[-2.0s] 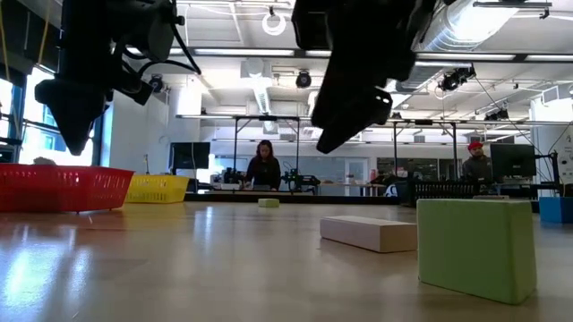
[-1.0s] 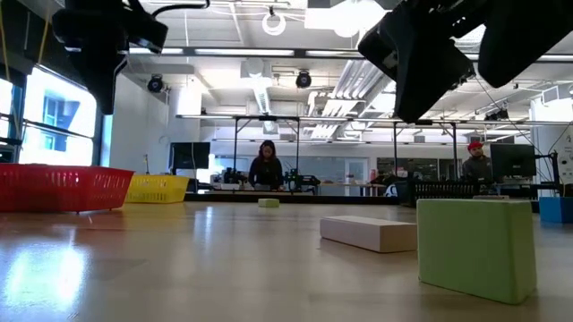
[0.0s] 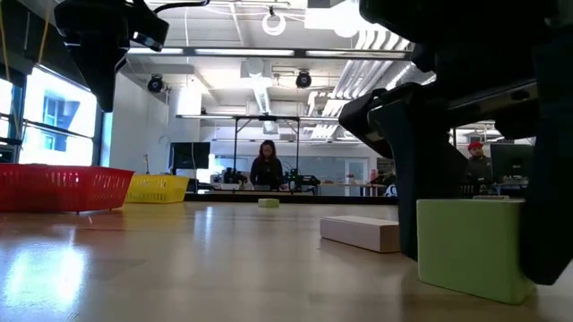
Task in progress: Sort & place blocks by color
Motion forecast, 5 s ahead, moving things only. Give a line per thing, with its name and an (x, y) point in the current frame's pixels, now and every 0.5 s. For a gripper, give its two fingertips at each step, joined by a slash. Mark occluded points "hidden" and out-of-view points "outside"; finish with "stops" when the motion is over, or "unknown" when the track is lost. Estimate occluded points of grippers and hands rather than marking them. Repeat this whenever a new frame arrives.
green square block: (476, 250) (432, 237) (282, 106) (261, 87) (261, 73) (261, 59) (256, 56) (246, 72) (235, 87) (216, 108) (188, 136)
robot's left gripper: (108, 112)/(107, 111) (116, 112)/(113, 111) (161, 102)/(158, 98) (176, 99)/(174, 90) (235, 74)/(243, 48) (251, 61)/(258, 33) (254, 63)/(262, 36) (258, 58)/(262, 43) (251, 71)/(252, 62) (210, 112)/(213, 112) (178, 135)/(183, 137)
robot's right gripper: (538, 278)/(422, 257) (442, 253)/(404, 247) (278, 113)/(280, 116) (257, 95)/(260, 94) (259, 75)/(264, 68) (259, 64)/(264, 57) (253, 54)/(260, 49) (254, 55)/(260, 49) (249, 60)/(260, 51) (263, 87)/(275, 79) (263, 90)/(275, 85)

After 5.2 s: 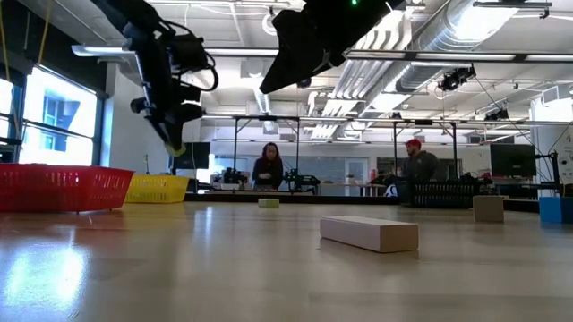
green square block: (176, 148) (162, 169) hidden hidden hidden hidden hidden hidden hidden hidden hidden
blue block: (557, 210) (557, 210) (557, 210) (557, 210) (557, 210) (557, 210) (557, 210) (557, 210) (557, 210) (558, 209) (478, 168)
robot's left gripper: (171, 145)/(176, 147) (158, 168)/(165, 172) (150, 165)/(159, 171) (159, 148)/(168, 151) (182, 116)/(188, 114) (187, 104)/(191, 99) stops
robot's right gripper: (262, 90)/(275, 85) (292, 115)/(306, 111) (369, 132)/(380, 127) (446, 134)/(453, 124) (510, 146)/(499, 137) outside/(542, 163) outside/(550, 178) (569, 192)/(535, 188) outside/(556, 210) outside/(571, 212) (486, 177)/(481, 173)

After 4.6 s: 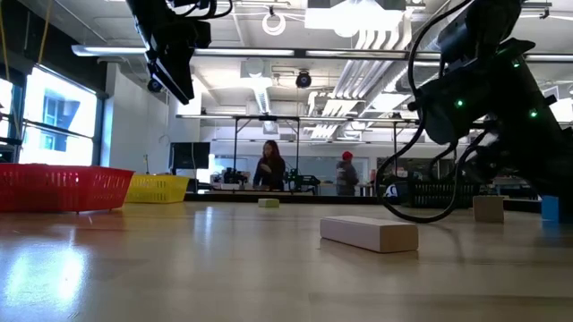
blue block: (559, 208) (458, 157) (419, 137) (411, 137) (432, 160) (442, 166) hidden hidden hidden hidden hidden
robot's right gripper: outside/(567, 211) (464, 166)/(462, 162) (413, 138)/(419, 135) (408, 144)/(417, 142) (428, 168)/(438, 167) (435, 172)/(447, 170) (424, 170)/(439, 169) (432, 157)/(446, 160) (447, 151)/(459, 155) (471, 170)/(480, 171) (484, 202)/(490, 196)

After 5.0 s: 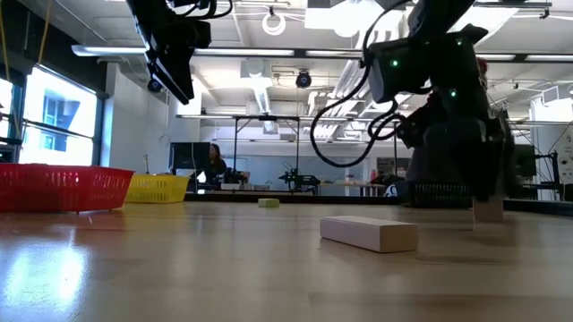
plain wooden square block: (488, 208) (452, 184) (416, 160) (356, 101) (314, 54) hidden hidden hidden hidden hidden hidden
robot's left gripper: (187, 104)/(191, 99) (187, 104)/(191, 99) (195, 101)/(200, 96) (230, 77)/(235, 60) (255, 26)/outside outside outside outside outside (216, 39)/(215, 25) (137, 95)/(138, 92)
robot's right gripper: (484, 202)/(490, 196) (488, 211)/(491, 207) (437, 181)/(441, 181) (350, 101)/(354, 106) (294, 18)/(297, 20) outside outside outside outside outside (293, 1)/(300, 15)

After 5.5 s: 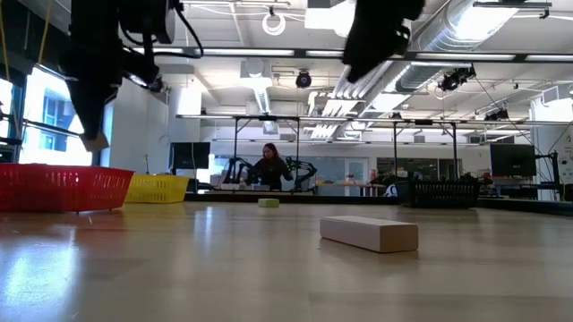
plain wooden square block: (94, 139) (79, 152) (75, 157) hidden hidden hidden hidden hidden hidden hidden hidden
long yellow-green block: hidden hidden hidden hidden hidden hidden hidden (443, 164) (372, 84) (319, 24) hidden
robot's left gripper: (92, 138)/(91, 137) (72, 153)/(70, 153) (77, 155)/(76, 156) (80, 151)/(78, 150) (127, 123)/(127, 116) (136, 122)/(136, 115) (137, 122)/(135, 115) (157, 118)/(153, 113) (196, 102)/(189, 94) (237, 64)/(230, 51) outside
robot's right gripper: (346, 65)/(351, 81) (499, 103)/(475, 119) outside outside outside outside outside (469, 198)/(465, 196) (334, 82)/(334, 83) outside outside

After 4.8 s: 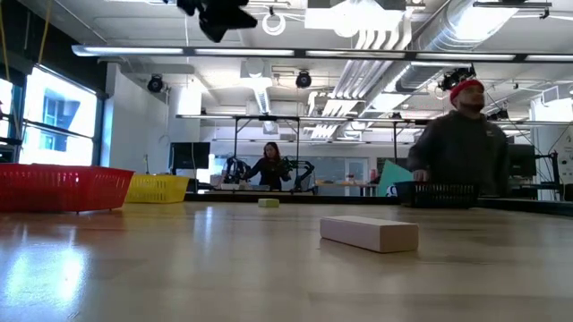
long yellow-green block: hidden hidden hidden hidden (227, 75) (192, 116) (176, 151) (158, 163) (142, 176) hidden hidden
robot's left gripper: (257, 24)/(248, 6) outside outside outside (224, 87)/(225, 87) (186, 122)/(188, 123) (167, 156)/(169, 156) (152, 163)/(156, 165) (145, 161)/(151, 165) (149, 160)/(155, 163) (172, 149)/(176, 149)
robot's right gripper: outside outside outside outside outside outside/(281, 5) outside/(283, 7) outside/(285, 10) outside/(285, 10) (300, 16)/(306, 34) (413, 52)/(408, 68)

